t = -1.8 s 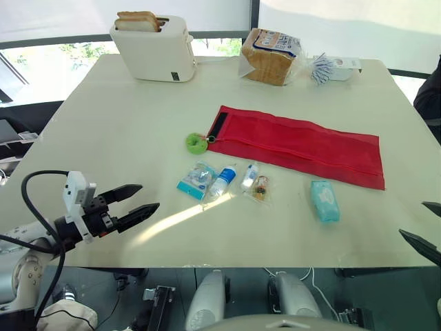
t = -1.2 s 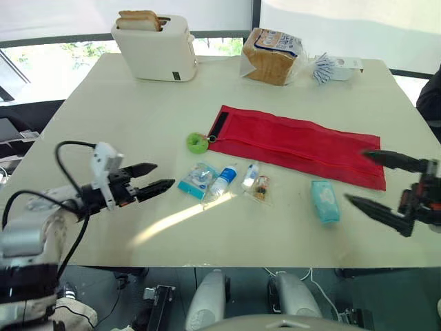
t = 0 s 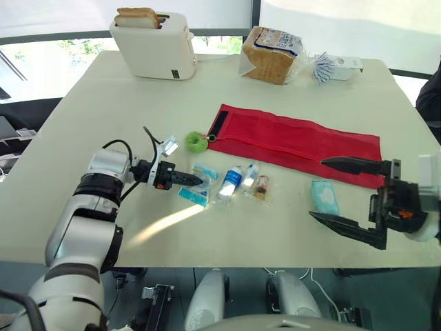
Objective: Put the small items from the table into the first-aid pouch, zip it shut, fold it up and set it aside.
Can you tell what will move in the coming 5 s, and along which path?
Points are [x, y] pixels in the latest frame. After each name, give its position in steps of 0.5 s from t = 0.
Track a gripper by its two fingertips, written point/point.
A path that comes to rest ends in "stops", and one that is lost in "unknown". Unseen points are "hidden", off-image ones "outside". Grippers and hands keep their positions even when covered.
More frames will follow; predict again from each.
red first-aid pouch: [296, 146] [296, 146] [296, 146] [296, 146] [296, 146] [297, 144] [295, 143] [280, 149] [272, 158] [281, 152] [287, 148]
clear and blue packet: [199, 184] [209, 159] [237, 157] [238, 161] [262, 168] [287, 178] [306, 187] [295, 184] [260, 179] [234, 170] [243, 171]
white bottle with blue label: [230, 183] [230, 183] [230, 183] [230, 183] [230, 183] [230, 183] [230, 183] [227, 190] [224, 201] [225, 201] [221, 199]
small white bottle: [250, 176] [250, 176] [250, 176] [250, 176] [250, 176] [250, 176] [250, 176] [248, 185] [248, 200] [250, 201] [248, 203]
brown bottle in clear wrapper: [260, 188] [260, 188] [260, 188] [260, 188] [260, 188] [260, 188] [260, 188] [262, 190] [266, 194] stops
left gripper: [203, 181]/[201, 183] [212, 157]/[209, 160] [238, 155]/[235, 159] [240, 159]/[236, 163] [221, 153]/[215, 155] [229, 145]/[225, 147] [238, 138]/[235, 140] [225, 153]/[222, 155] [219, 173]/[217, 176] [223, 164]/[221, 167] [236, 155]/[234, 158]
right gripper: [320, 162]/[309, 212] [273, 157]/[254, 179] [233, 157]/[231, 160] [244, 157]/[246, 161] [269, 164]/[272, 168] [293, 173]/[296, 178] [311, 182]/[314, 187] [300, 179]/[303, 183] [264, 173]/[267, 176] [236, 164]/[239, 167] [246, 166]/[247, 169]

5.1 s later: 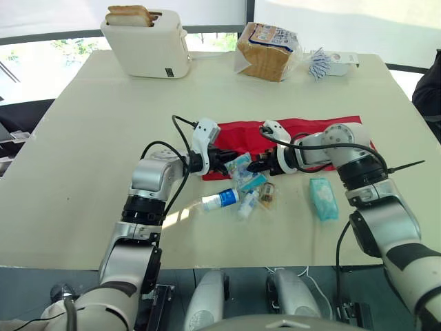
red first-aid pouch: [288, 147] [285, 144] [278, 142] [271, 140] [265, 139] [266, 141] [265, 141] [263, 140] [260, 140] [257, 139] [254, 139]
clear and blue packet: [245, 172] [239, 171] [234, 168] [229, 165] [224, 162] [224, 164] [219, 160] [214, 156] [209, 154] [204, 152] [199, 153]
white bottle with blue label: [220, 199] [215, 200] [215, 200] [215, 200] stops
left gripper: [239, 153]/[236, 157] [236, 154]/[234, 157] [233, 156]/[230, 159] [230, 158]/[227, 161] [227, 161]/[224, 163] [227, 160]/[225, 162] [226, 159]/[223, 161] [224, 158]/[221, 160] [220, 157]/[218, 160] [217, 157]/[215, 159] [212, 158]/[209, 160]
right gripper: [247, 167]/[248, 170] [241, 164]/[242, 168] [240, 162]/[241, 165] [239, 159]/[240, 162] [238, 157]/[240, 159] [233, 166]/[235, 170] [228, 162]/[229, 166] [222, 161]/[223, 164] [214, 162]/[215, 166] [207, 164]/[208, 169] [203, 163]/[204, 167]

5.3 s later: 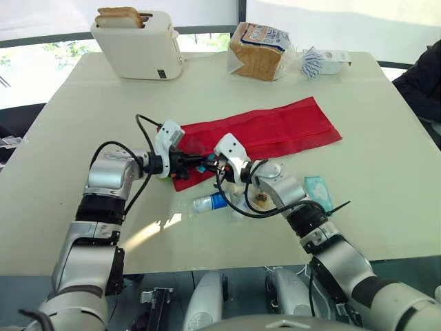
red first-aid pouch: [252, 140] [249, 143] [246, 143] [245, 143] [235, 146] [223, 148] [223, 148] [225, 148] stops
clear and blue packet: [197, 154] [192, 155] [190, 155] [190, 155] [179, 157] [162, 153] hidden hidden hidden hidden hidden
left gripper: [208, 159]/[205, 161] [206, 162]/[203, 165] [205, 162]/[202, 165] [203, 162]/[200, 165] [190, 165]/[187, 168] [163, 161]/[172, 171] [198, 148]/[210, 165] [206, 146]/[220, 162] [214, 154]/[214, 159] [216, 154]/[213, 157] [216, 152]/[214, 155]
right gripper: [202, 162]/[203, 165] [199, 163]/[201, 167] [202, 161]/[204, 164] [216, 152]/[211, 169] [269, 143]/[257, 176] [318, 154]/[305, 192] [333, 155]/[318, 197] [344, 153]/[328, 197] [342, 151]/[327, 194] [287, 164]/[278, 203] [220, 181]/[219, 214]

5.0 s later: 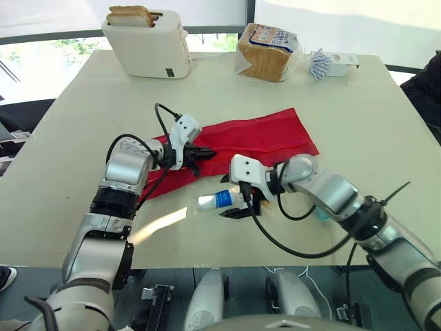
red first-aid pouch: [227, 150] [227, 150] [227, 150] [229, 152] [232, 153] [233, 154] [235, 155] [239, 156] [252, 156] [260, 155] [262, 154]
white bottle with blue label: [218, 200] [218, 187] [226, 171] [235, 157] [230, 152] [226, 152] [222, 153] [223, 152] [240, 152] [249, 149] [245, 145]
left gripper: [216, 152]/[214, 155] [215, 153]/[213, 156] [217, 153]/[214, 156] [221, 153]/[219, 156] [225, 153]/[222, 156] [225, 154]/[223, 157] [226, 156]/[223, 159] [231, 158]/[228, 161] [248, 160]/[246, 162] [252, 158]/[251, 161] [242, 154]/[244, 158]
right gripper: [220, 181]/[219, 214] [223, 177]/[221, 194] [231, 169]/[229, 175] [238, 156]/[237, 160] [231, 152]/[231, 157] [226, 155]/[227, 160] [222, 158]/[223, 163] [227, 159]/[225, 165] [272, 166]/[266, 176] [307, 169]/[297, 192] [319, 168]/[307, 210]

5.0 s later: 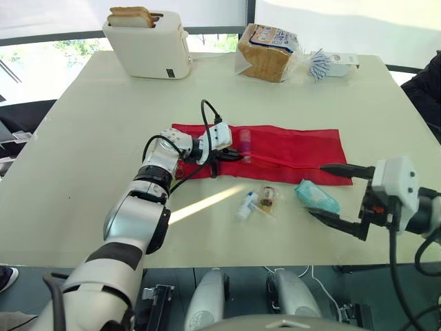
small white bottle: [248, 205] [248, 205] [248, 205] [248, 205] [247, 205] [246, 205] [245, 205] [244, 201] [242, 188] [250, 190] [249, 190]
brown bottle in clear wrapper: [267, 199] [267, 199] [267, 199] hidden hidden hidden [263, 202] hidden [253, 202] stops
right gripper: [319, 168]/[307, 210] [243, 176]/[252, 214] [239, 184]/[253, 217] [232, 188]/[249, 219] [232, 191]/[248, 216] [235, 195]/[247, 212] [239, 197]/[247, 208] [241, 195]/[247, 202] [242, 183]/[240, 189] [252, 178]/[247, 192] [258, 170]/[255, 187]

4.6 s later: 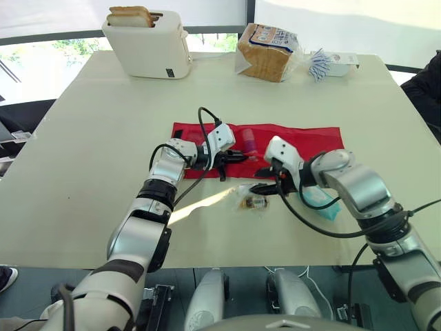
small white bottle: [249, 190] [249, 190] [258, 182] [268, 174] [273, 169] [272, 161] [262, 146] [260, 145] stops
right gripper: [254, 174]/[249, 190] [259, 170]/[256, 186] [267, 173]/[264, 184] [275, 175]/[272, 182] [277, 175]/[275, 179] [275, 166]/[272, 169] [263, 153]/[261, 157] [279, 155]/[263, 165] [273, 181]/[260, 204] [281, 191]/[270, 220] [348, 208]/[332, 237]

